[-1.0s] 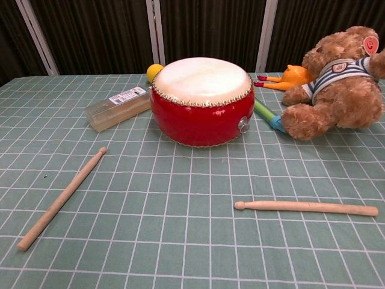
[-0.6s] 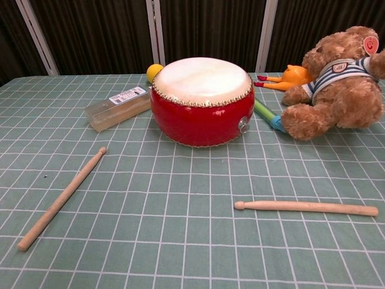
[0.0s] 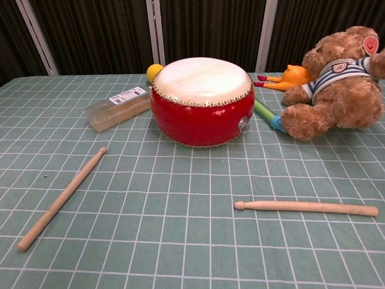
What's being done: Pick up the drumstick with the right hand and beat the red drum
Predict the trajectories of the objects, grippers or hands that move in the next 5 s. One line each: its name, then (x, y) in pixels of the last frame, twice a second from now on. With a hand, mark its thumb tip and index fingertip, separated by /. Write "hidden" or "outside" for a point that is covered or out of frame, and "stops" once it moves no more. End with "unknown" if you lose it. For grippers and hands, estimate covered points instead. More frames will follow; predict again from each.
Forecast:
wooden drumstick: (306, 207) (306, 207) (306, 207) (306, 207) (307, 207) (306, 204) (299, 177) (291, 102) (286, 33) (280, 5) (256, 69)
right robot hand: outside (384, 177)/(377, 144) (351, 197)/(342, 171) (341, 207)/(336, 186) (344, 212)/(341, 197) (346, 211)/(344, 199) (344, 184)/(343, 174) (338, 117)/(340, 106) (323, 54)/(327, 42) (298, 24)/(303, 14) (295, 75)/(295, 61)

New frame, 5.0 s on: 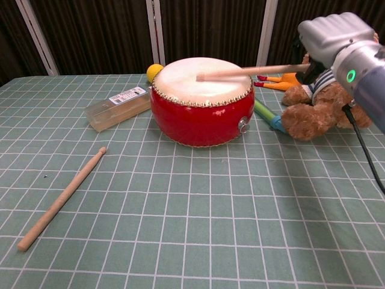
wooden drumstick: (257, 70) (236, 44) (260, 1) (271, 16) (242, 70) (240, 46) (291, 90) (317, 154) (320, 170) (312, 185) (310, 183)
right robot hand: (297, 76)/(296, 63) (274, 58)/(275, 42) (279, 26)/(286, 12) (280, 32)/(287, 20) (278, 74)/(277, 61) (279, 57)/(281, 43) (337, 100)/(338, 87) (365, 160)/(365, 150) (369, 169)/(363, 161) (370, 171)/(355, 143) outside

